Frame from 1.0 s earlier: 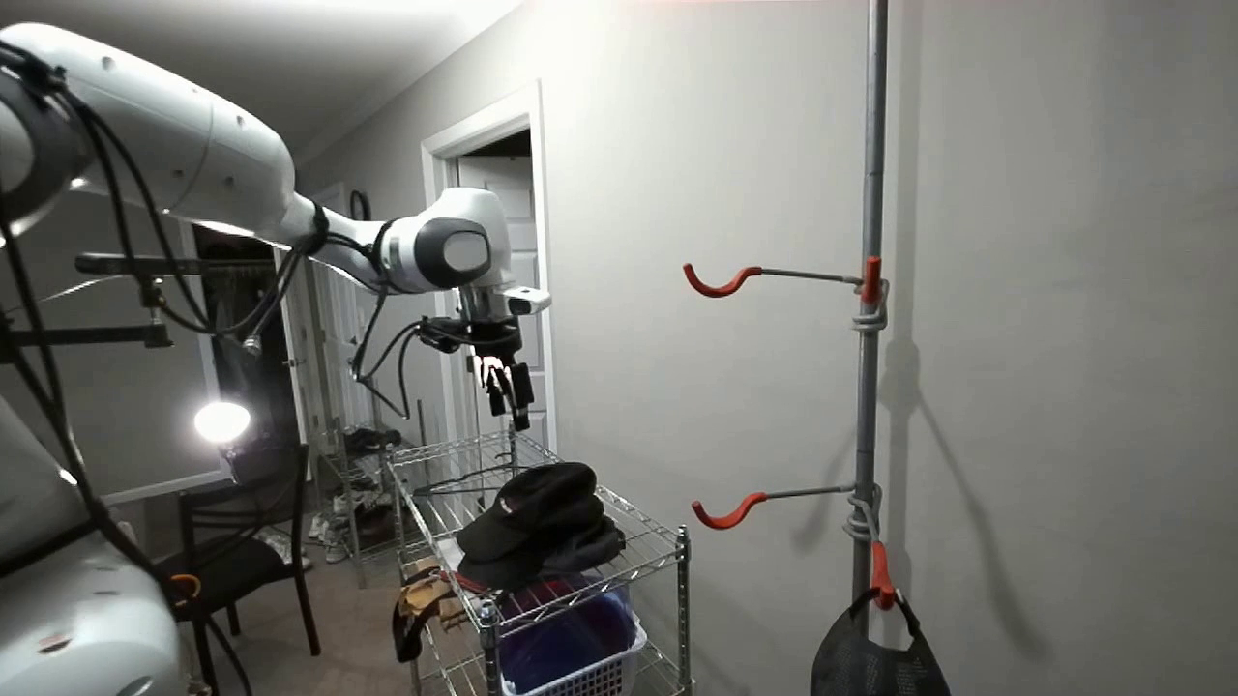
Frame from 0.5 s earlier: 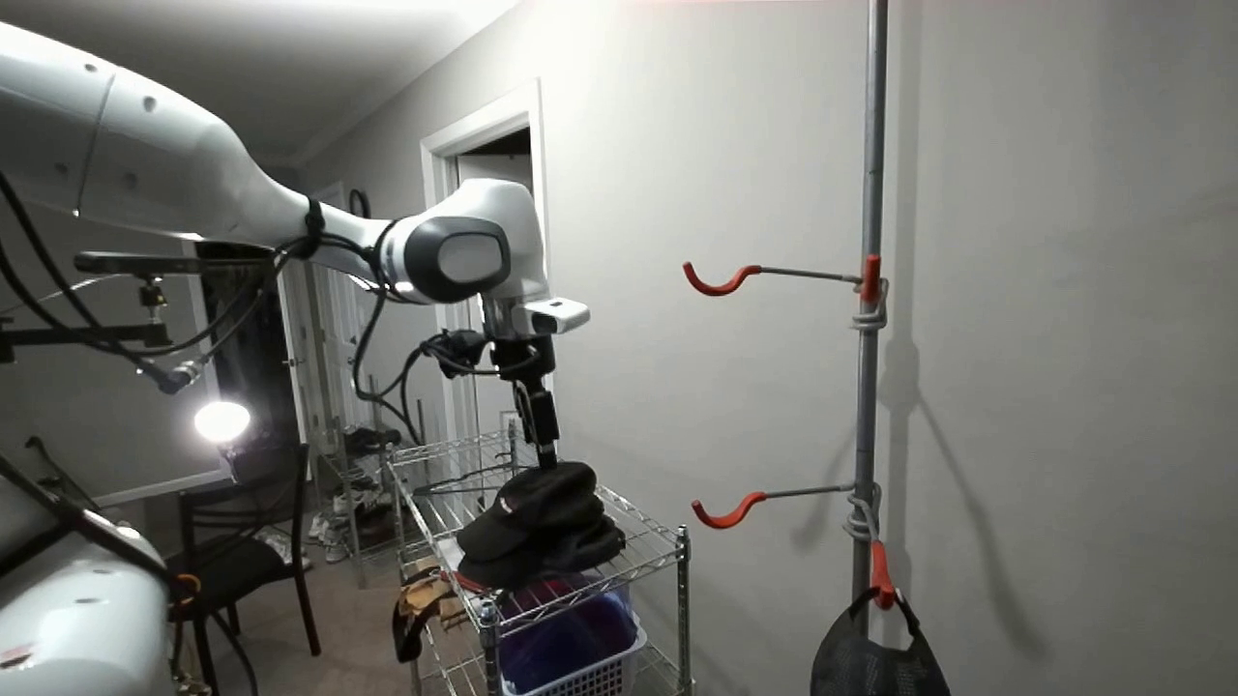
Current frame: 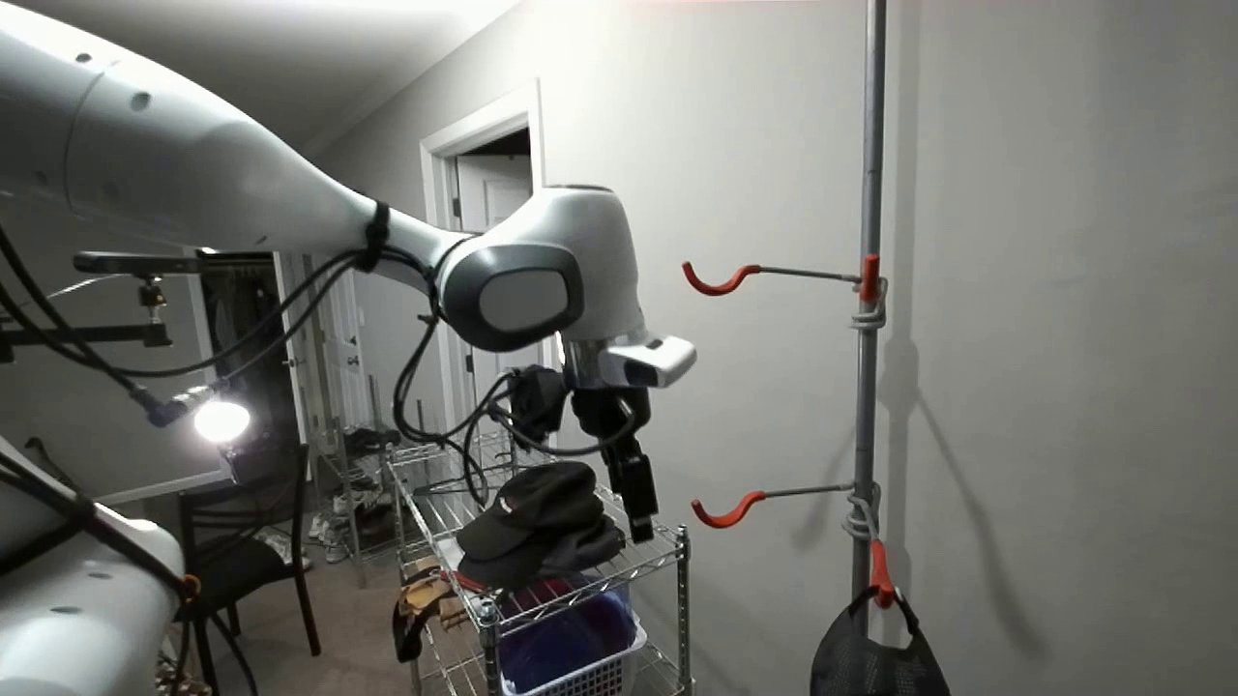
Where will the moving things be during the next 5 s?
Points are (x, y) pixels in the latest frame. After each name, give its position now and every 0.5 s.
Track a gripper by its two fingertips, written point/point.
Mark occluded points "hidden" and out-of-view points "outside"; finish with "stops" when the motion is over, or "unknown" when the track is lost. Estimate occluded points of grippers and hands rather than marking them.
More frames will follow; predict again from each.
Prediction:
black mesh baseball cap: (878, 682) (878, 682) (878, 682) (878, 682) (883, 682) (886, 682) (883, 680) (878, 671) (868, 636) (874, 591) (819, 545)
gripper: (640, 536)/(621, 493) (738, 640)/(711, 580) outside/(748, 661) outside/(776, 648) outside/(806, 647) outside/(830, 642) (884, 660)/(855, 627) (877, 640)/(871, 633) (873, 597)/(872, 596) (882, 537)/(880, 535) (840, 470)/(838, 469)

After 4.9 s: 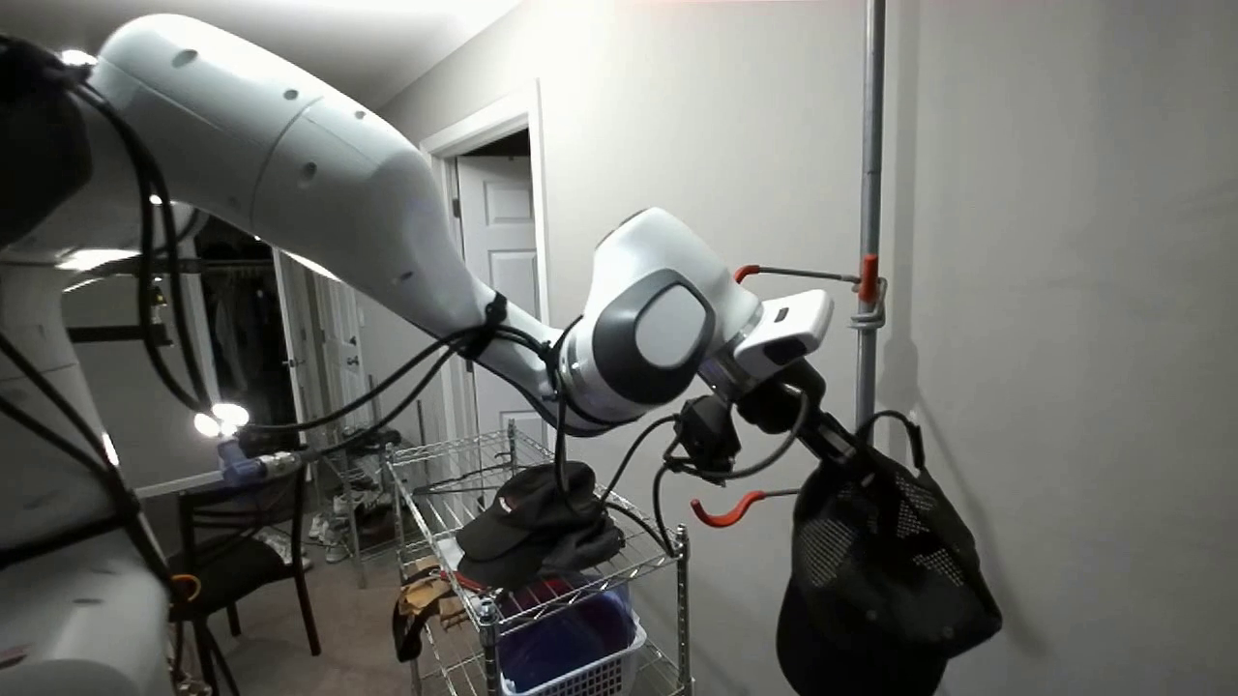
black mesh baseball cap: (882, 568) (646, 481) (551, 467) (507, 457) (508, 468) (517, 482) (519, 485) (521, 494) (524, 508) stops
gripper: (882, 496)/(880, 495) (670, 418)/(669, 418) (569, 399)/(568, 399) (530, 394)/(529, 393) (525, 405)/(525, 405) (532, 424)/(532, 424) (532, 435)/(532, 435) (530, 451)/(525, 449) (535, 444)/(524, 435) (535, 439)/(521, 426) (516, 411)/(501, 400)

